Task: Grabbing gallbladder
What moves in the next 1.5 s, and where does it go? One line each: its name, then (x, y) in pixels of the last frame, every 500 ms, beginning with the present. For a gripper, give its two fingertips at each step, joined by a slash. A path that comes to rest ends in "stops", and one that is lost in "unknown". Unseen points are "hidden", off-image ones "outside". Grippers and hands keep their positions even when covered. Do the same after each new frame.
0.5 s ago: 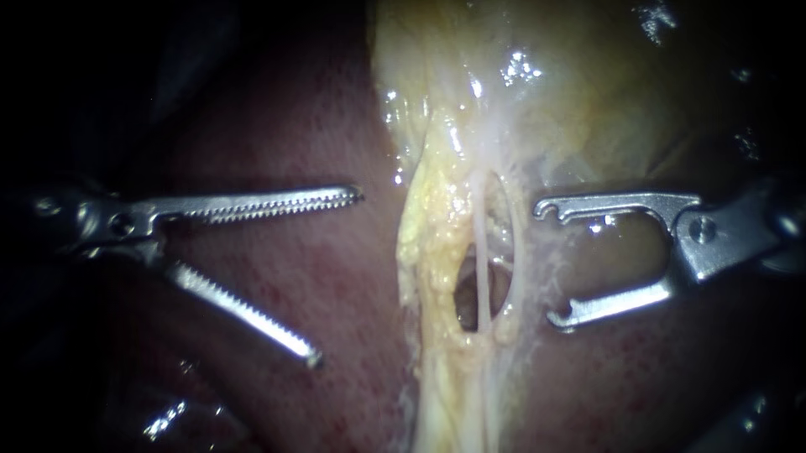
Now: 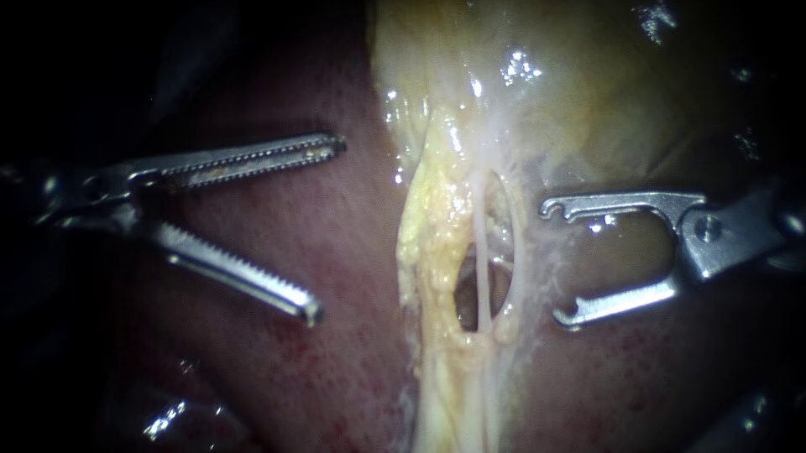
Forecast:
left gripper: (344, 145)/(317, 316) (408, 122)/(416, 219) (438, 134)/(441, 204) (444, 156)/(447, 179)

